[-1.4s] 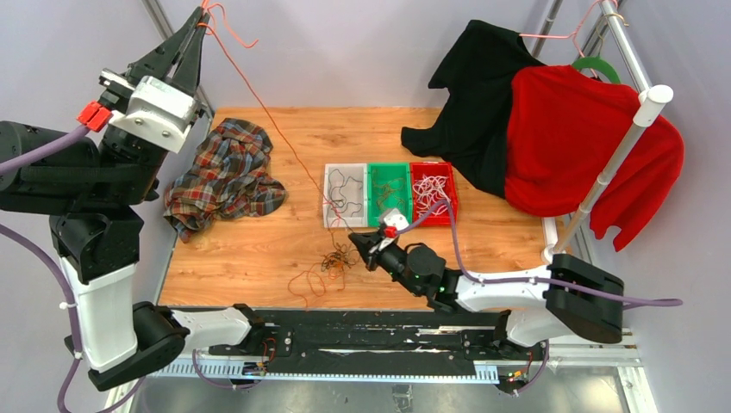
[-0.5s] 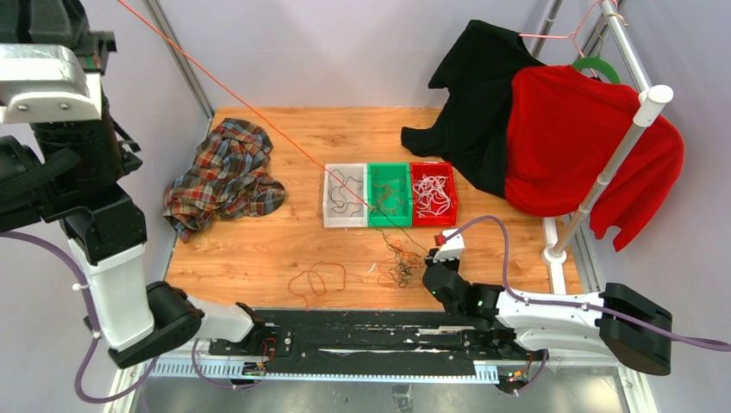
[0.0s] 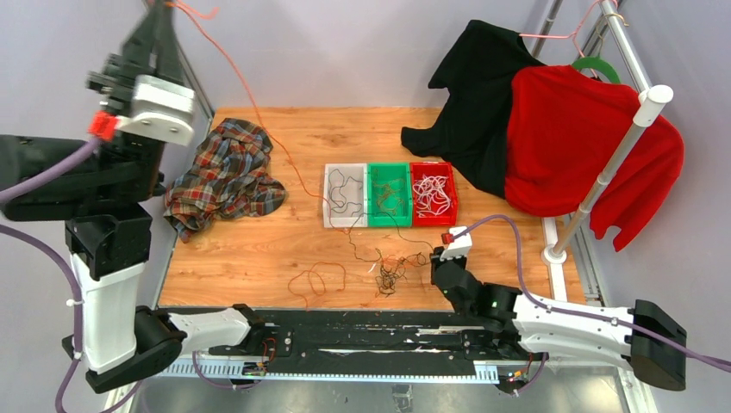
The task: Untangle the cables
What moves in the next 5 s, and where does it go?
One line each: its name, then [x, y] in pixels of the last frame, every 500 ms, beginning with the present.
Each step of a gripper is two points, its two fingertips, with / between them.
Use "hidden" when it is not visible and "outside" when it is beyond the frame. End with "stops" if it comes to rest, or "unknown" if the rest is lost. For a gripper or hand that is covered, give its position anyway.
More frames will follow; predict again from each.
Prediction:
long orange cable: [291, 162] [298, 160] [305, 158] [306, 156] [306, 155] [246, 168] [226, 167] [183, 169] [225, 187] [284, 182] [275, 177]
kinked orange cable: [388, 269] [388, 276] [388, 284] [387, 284] [386, 283] [380, 263] [390, 244] [295, 228] [300, 274] stops
tangled black cable: [388, 269] [386, 268] [383, 267] [383, 265] [384, 263] [377, 255] [402, 253] [420, 262] [411, 261] stops
robot's left gripper: outside [260, 30]/[260, 30] [246, 28]/[246, 28] [251, 32]/[251, 32] [214, 33]/[214, 33] outside outside outside outside outside outside
robot's right gripper: [431, 253]/[434, 252] [384, 237]/[403, 224] [351, 243]/[366, 224] [345, 244]/[355, 233] [372, 228]/[372, 228] [430, 244]/[430, 244] [467, 250]/[468, 250] [481, 253]/[481, 253] [474, 244]/[477, 244] [411, 239]/[430, 231] [349, 292]/[361, 273]

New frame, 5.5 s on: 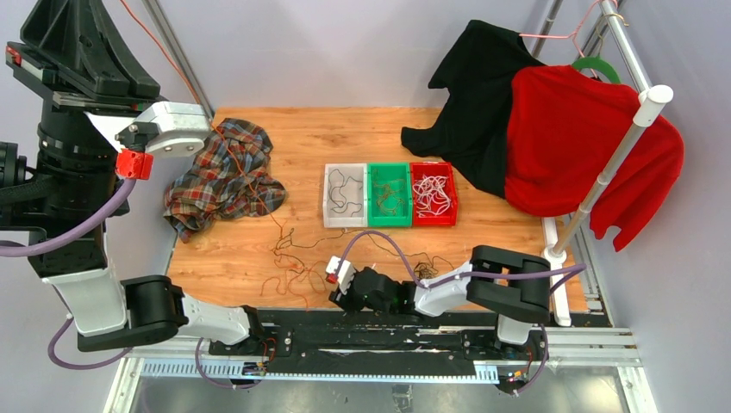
long orange cable: [246, 178] [247, 179] [250, 177] [250, 176] [245, 176] [243, 177] [247, 176] [249, 176] [251, 176] [253, 175] [269, 184]
short orange cable: [313, 282] [322, 278] [362, 237] [399, 183] [391, 176] [388, 189] [388, 195] stops
robot's left gripper: outside outside outside outside outside outside outside outside outside outside [150, 77]/[150, 77]
robot's right gripper: [331, 299]/[338, 283] [348, 274]/[348, 273] [396, 206]/[397, 205] [407, 137]/[408, 136] [387, 123]/[387, 123] [376, 156]/[376, 156] [368, 184]/[383, 175] [358, 186]/[376, 169] [310, 251]/[320, 224] [283, 246]/[292, 225] [321, 222]/[321, 221]

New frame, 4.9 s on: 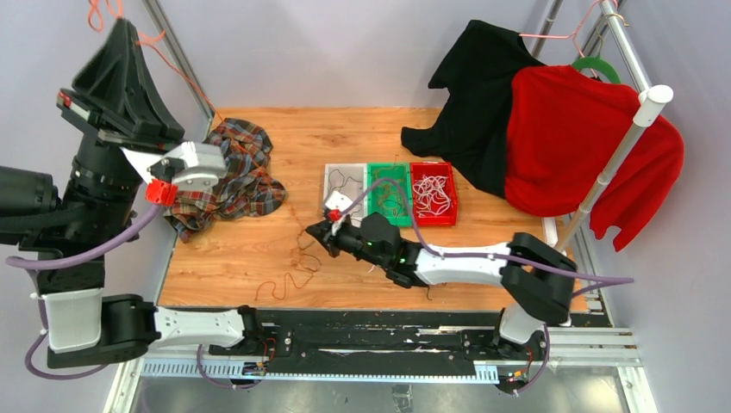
long orange cable: [257, 171] [305, 224] [341, 248] [365, 256] [374, 253] [375, 251] [369, 253] [366, 252] [360, 249] [322, 237] [315, 214]
kinked orange cable: [288, 276] [336, 268] [362, 266] [368, 265] [374, 267] [375, 267] [367, 269] [364, 271] [359, 274] [364, 313] [364, 313]
tangled black cable: [409, 262] [417, 266] [421, 268] [423, 268] [423, 268] [423, 268] [424, 268] [426, 269] [432, 269] [438, 270] [444, 273]
robot's left gripper: [139, 20]/[139, 20] [225, 149]/[225, 149] [226, 151]/[231, 160] [299, 219]/[301, 256] [359, 229]/[364, 266] [371, 247]/[374, 273] [377, 234]/[385, 257] [382, 241]/[382, 241] [356, 253]/[356, 253] [302, 233]/[302, 233] [275, 209]/[275, 209]
robot's right gripper: [305, 230]/[305, 229] [348, 213]/[348, 213] [401, 221]/[401, 221] [390, 214]/[390, 214] [382, 204]/[382, 203] [381, 196]/[381, 195] [379, 192]/[380, 191] [383, 190]/[383, 190] [420, 187]/[420, 187] [469, 190]/[470, 190] [488, 190]/[489, 190]

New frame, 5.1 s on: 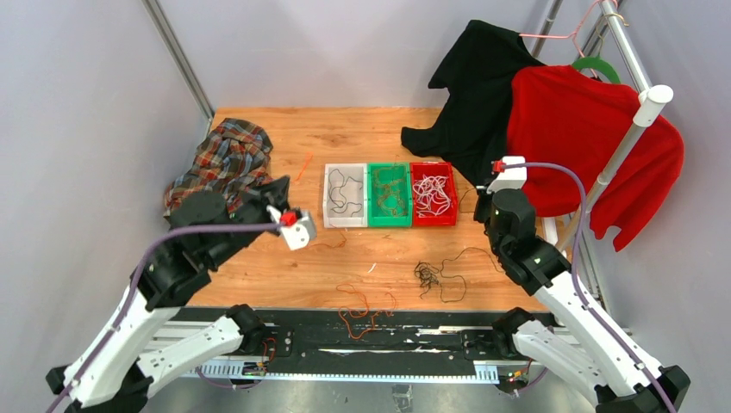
long orange cable: [313, 209] [332, 150] [366, 122] [391, 147] [391, 192] stops
robot's left gripper: [291, 179]/[291, 179] [336, 79]/[336, 79] [382, 40]/[382, 40] [412, 75]/[412, 75] [407, 152]/[407, 152] [394, 179]/[394, 179] [402, 171]/[403, 178] [379, 162]/[386, 190] [356, 168]/[362, 186] [361, 183]/[361, 184] [369, 173]/[369, 173]

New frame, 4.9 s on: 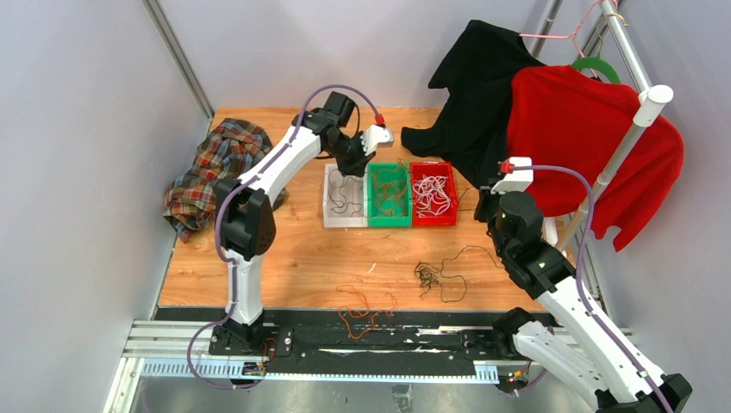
kinked orange cable: [364, 313] [364, 313] [364, 313] [364, 313] [364, 313] [365, 313] [368, 305] [382, 243] [392, 186] [390, 158] [385, 115]
robot's left gripper: [364, 176]/[364, 176] [391, 174]/[391, 174] [394, 177]/[396, 185] [385, 147]/[394, 176] [353, 244]/[345, 272] [355, 277]/[342, 301] [350, 286]/[350, 286] [377, 199]/[377, 199] [388, 146]/[388, 146] [381, 100]/[381, 100] [372, 54]/[372, 54]
robot's right gripper: [482, 188]/[483, 188] [479, 188]/[479, 188] [477, 188]/[478, 188] [472, 179]/[473, 179] [446, 227]/[446, 227] [461, 217]/[462, 217] [468, 216]/[469, 216] stops

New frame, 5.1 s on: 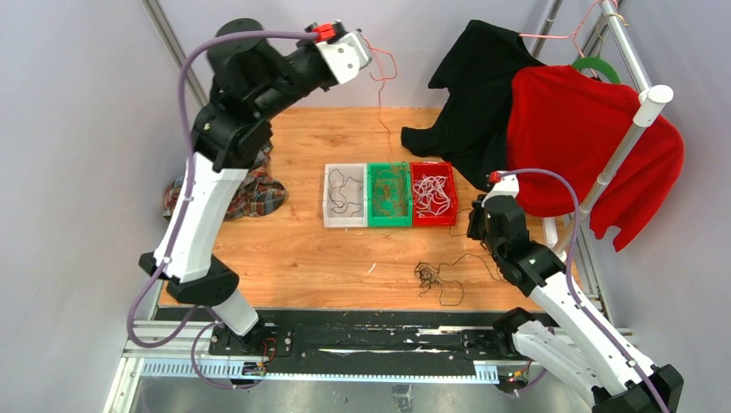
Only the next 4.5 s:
kinked orange cable: [384, 103] [382, 89] [399, 116] [401, 134] [395, 171] [394, 181] [393, 191] [392, 197] stops
robot's left gripper: [362, 34]/[362, 34] [371, 35]/[371, 35] [385, 73]/[385, 73] [391, 84]/[391, 84] [385, 131]/[385, 131] [394, 171]/[394, 171] [386, 159]/[396, 186] [405, 154]/[408, 187] [421, 187]/[426, 212] [418, 179]/[418, 179]
robot's right gripper: [472, 214]/[472, 214] [470, 213]/[471, 213] [470, 213]/[471, 213] [471, 213]/[472, 213] [471, 213]/[472, 213] [471, 212]/[472, 212] [472, 209]/[472, 209] [451, 191]/[451, 191] [433, 183]/[433, 183] [430, 187]/[433, 186]

